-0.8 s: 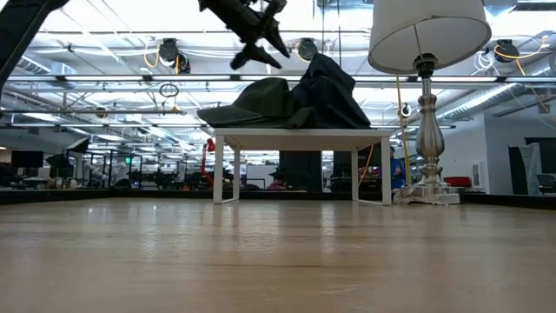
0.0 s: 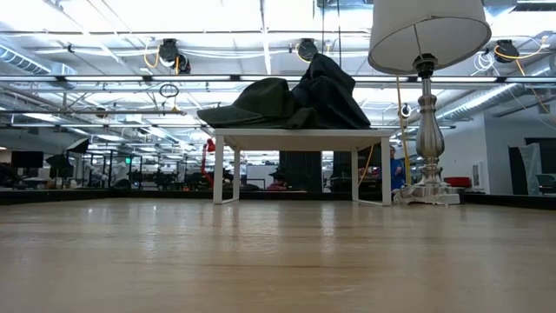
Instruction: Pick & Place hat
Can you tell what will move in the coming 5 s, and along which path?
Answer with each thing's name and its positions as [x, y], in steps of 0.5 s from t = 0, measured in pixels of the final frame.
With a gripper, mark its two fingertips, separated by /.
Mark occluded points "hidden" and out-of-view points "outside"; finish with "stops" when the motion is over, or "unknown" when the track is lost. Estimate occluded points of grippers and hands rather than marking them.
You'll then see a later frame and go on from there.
robot's left gripper: outside outside outside outside [132, 65]/[117, 52] [128, 83]/[113, 71] [127, 82]/[110, 70] stops
robot's right gripper: outside outside [407, 32]/[395, 51] [449, 50]/[434, 65] [451, 82]/[438, 92] [435, 133]/[432, 138] [442, 130]/[439, 136] [441, 93]/[437, 102] [440, 77]/[435, 87] stops

